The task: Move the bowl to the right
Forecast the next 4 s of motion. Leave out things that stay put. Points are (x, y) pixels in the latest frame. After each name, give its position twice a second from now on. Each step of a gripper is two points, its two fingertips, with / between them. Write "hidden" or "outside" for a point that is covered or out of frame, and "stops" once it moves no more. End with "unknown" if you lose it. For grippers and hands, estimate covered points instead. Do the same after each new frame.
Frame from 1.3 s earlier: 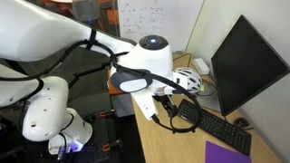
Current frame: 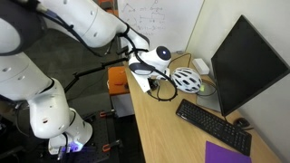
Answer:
teal bowl: hidden hidden hidden (144, 73) (147, 73) (154, 86) (153, 98) (144, 105) (141, 108)
gripper: (150, 88)/(143, 78) (151, 88)/(145, 78) (151, 87)/(147, 79) (150, 83)/(148, 80) (151, 82)/(151, 81) (163, 92)/(163, 92) (165, 116)/(165, 116) (153, 117)/(153, 116) (150, 119)/(150, 118)

